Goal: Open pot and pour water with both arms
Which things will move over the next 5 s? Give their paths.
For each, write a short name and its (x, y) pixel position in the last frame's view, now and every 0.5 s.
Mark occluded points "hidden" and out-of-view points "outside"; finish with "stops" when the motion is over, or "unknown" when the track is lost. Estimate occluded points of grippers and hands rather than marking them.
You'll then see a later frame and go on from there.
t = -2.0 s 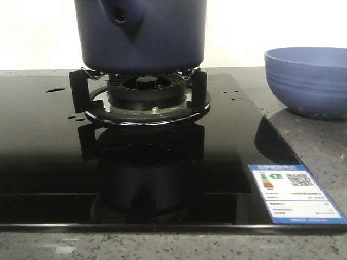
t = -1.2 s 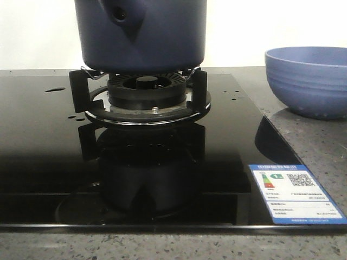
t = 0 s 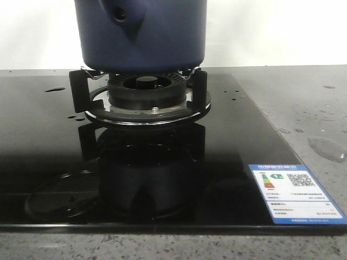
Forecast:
light blue ribbed bowl: hidden hidden hidden hidden hidden hidden hidden hidden hidden (302, 55) (305, 79)

